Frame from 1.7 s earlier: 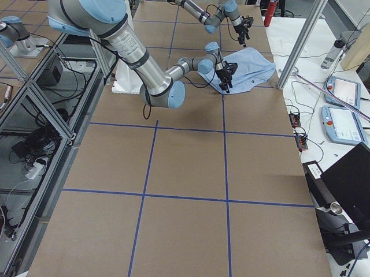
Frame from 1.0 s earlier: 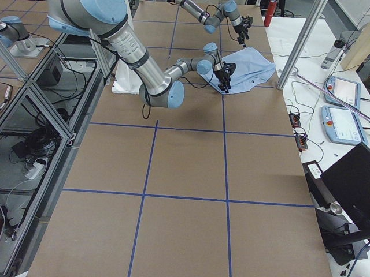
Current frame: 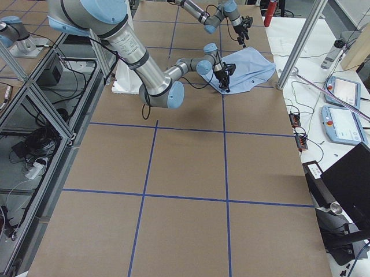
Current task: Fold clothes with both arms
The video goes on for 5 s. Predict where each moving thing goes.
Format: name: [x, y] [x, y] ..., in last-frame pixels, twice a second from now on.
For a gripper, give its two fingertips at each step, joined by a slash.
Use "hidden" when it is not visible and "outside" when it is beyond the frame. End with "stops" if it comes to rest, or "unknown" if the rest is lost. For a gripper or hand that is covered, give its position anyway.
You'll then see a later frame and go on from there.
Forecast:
light blue shirt: [240, 71] [240, 71] [240, 71] [240, 71] [240, 71] [240, 71] [240, 71] [240, 71] [237, 73] [231, 76] [225, 79]
robot's right gripper: [228, 92]/[228, 92] [228, 91]/[228, 91] [230, 88]/[228, 92] [231, 89]/[228, 95] [231, 90]/[228, 95] [230, 91]/[227, 95] [229, 91]/[228, 94] [229, 92]/[229, 92] [227, 93]/[227, 93] [215, 94]/[215, 94] [194, 89]/[194, 89]

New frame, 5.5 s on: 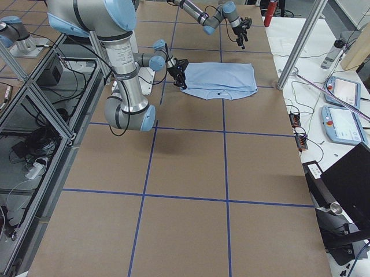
robot's right gripper: [186, 88]/[186, 89] [185, 84]/[185, 90] [182, 81]/[184, 87] [181, 80]/[184, 86] [182, 80]/[184, 86] [182, 82]/[183, 85] [182, 82]/[183, 84] [183, 81]/[184, 84] [186, 83]/[186, 83] [185, 89]/[185, 89] [176, 92]/[176, 94]

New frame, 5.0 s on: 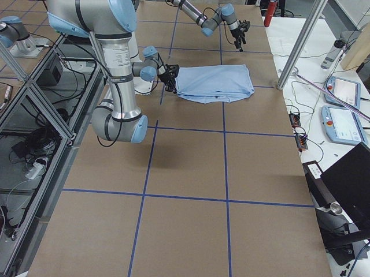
robot's right gripper: [176, 92]/[176, 93] [181, 88]/[180, 95] [186, 86]/[188, 94] [187, 87]/[190, 92] [188, 87]/[192, 91] [189, 89]/[192, 92] [188, 90]/[191, 93] [188, 92]/[189, 93] [190, 92]/[190, 92] [188, 99]/[188, 99] [185, 100]/[185, 101]

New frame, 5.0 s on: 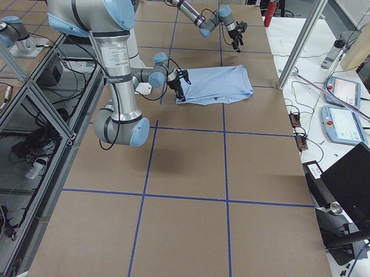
robot's left gripper: [241, 48]/[238, 54] [241, 48]/[238, 54] [231, 51]/[230, 55] [204, 55]/[203, 57] [182, 64]/[184, 67] [178, 71]/[179, 73] [177, 71]/[178, 73] stops
robot's right gripper: [185, 100]/[185, 101] [191, 87]/[191, 95] [200, 75]/[198, 87] [201, 75]/[199, 88] [202, 76]/[199, 90] [203, 77]/[200, 91] [203, 79]/[200, 92] [203, 79]/[200, 92] [205, 81]/[201, 94] [203, 91]/[197, 101] [203, 95]/[197, 105]

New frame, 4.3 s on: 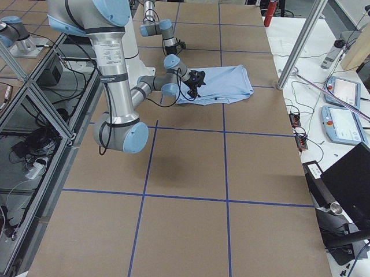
robot's right gripper: [204, 86]/[200, 97] [203, 94]/[197, 104] [202, 97]/[196, 106] [199, 97]/[193, 105] [197, 97]/[191, 105] [196, 98]/[191, 105] [195, 99]/[192, 104] [194, 97]/[194, 98] [193, 99]/[193, 99] [196, 99]/[193, 104] [196, 98]/[192, 104]

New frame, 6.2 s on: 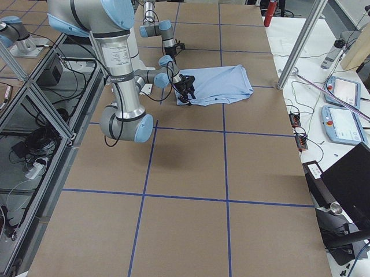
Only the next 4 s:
light blue shirt: [214, 85] [214, 85] [214, 85] [211, 84] [206, 81] [199, 78] [201, 78] [205, 79] [208, 80]
robot's left gripper: [175, 74]/[175, 75] [175, 74]/[175, 74] [175, 74]/[175, 74] [175, 74]/[175, 74] [172, 61]/[172, 61] [169, 45]/[169, 45] [193, 48]/[193, 48] [207, 55]/[207, 55] [214, 62]/[214, 62]
robot's right gripper: [194, 100]/[191, 105] [194, 100]/[191, 105] [194, 100]/[192, 103] [193, 99]/[193, 99] [188, 88]/[188, 88] [181, 79]/[181, 80] [194, 80]/[194, 80] [212, 84]/[212, 84] [222, 88]/[222, 89]

